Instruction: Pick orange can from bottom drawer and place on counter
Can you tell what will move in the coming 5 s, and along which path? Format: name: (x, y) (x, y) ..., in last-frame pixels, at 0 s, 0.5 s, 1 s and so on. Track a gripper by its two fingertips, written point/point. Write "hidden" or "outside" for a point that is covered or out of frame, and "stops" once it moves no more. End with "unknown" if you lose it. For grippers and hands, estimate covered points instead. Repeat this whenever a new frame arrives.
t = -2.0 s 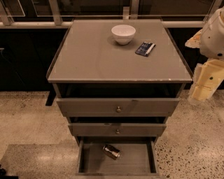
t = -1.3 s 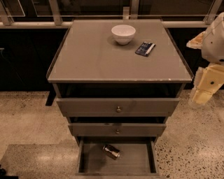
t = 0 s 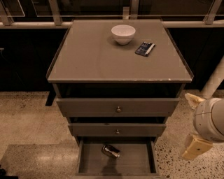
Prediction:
robot gripper: (183, 157)/(185, 94) (178, 168)/(186, 104) (169, 178)/(181, 120) (165, 176)/(178, 117) (164, 178)/(178, 121) (156, 178)/(169, 134) (147, 178)/(162, 143) (145, 178)/(160, 144) (138, 178)/(154, 146) (131, 178)/(148, 148) (124, 178)/(141, 151)

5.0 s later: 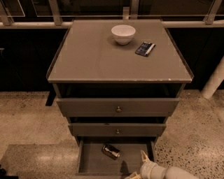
robot gripper: (124, 178)/(141, 151) (122, 178)/(140, 153) (121, 178)/(139, 153) (119, 178)/(137, 153) (116, 177)/(135, 153) (114, 175)/(132, 150) (111, 171)/(128, 147) (109, 169)/(125, 146) (105, 166)/(121, 144) (103, 164)/(118, 143) (104, 162)/(115, 146)

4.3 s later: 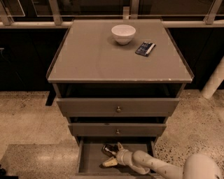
orange can: (112, 152) (110, 152) (109, 152) (108, 152) (107, 152) (112, 152) (117, 156) (121, 159) (122, 161) (124, 153) (126, 146)
robot gripper: (103, 164)/(118, 143) (104, 162)/(116, 145) (104, 160)/(114, 147) (105, 158)/(112, 149) (105, 158)/(111, 149) (110, 157)/(116, 149) (114, 162)/(121, 152) (119, 167)/(126, 156) (120, 168)/(127, 157) (121, 161)/(129, 150) (123, 155)/(132, 143)

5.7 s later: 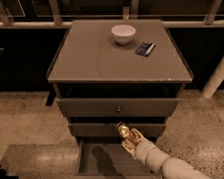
orange can: (126, 133) (126, 133) (126, 127) (127, 120) (130, 112) (133, 104) (136, 97) (139, 80) (141, 62) (125, 51) (113, 50)
robot gripper: (123, 142)/(133, 129) (122, 142)/(133, 129) (122, 137)/(133, 123) (123, 130)/(135, 116) (126, 123)/(138, 107) (128, 115)/(142, 98) (130, 107)/(145, 91) (134, 91)/(148, 74) (136, 74)/(149, 55) (123, 63)/(133, 44) (112, 60)/(120, 43)

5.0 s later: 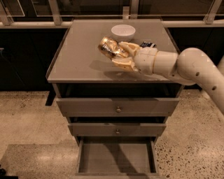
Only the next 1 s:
orange can: (113, 50) (112, 54) (112, 56)
robot gripper: (112, 60)/(120, 43) (111, 63)/(118, 48) (111, 65)/(118, 49)

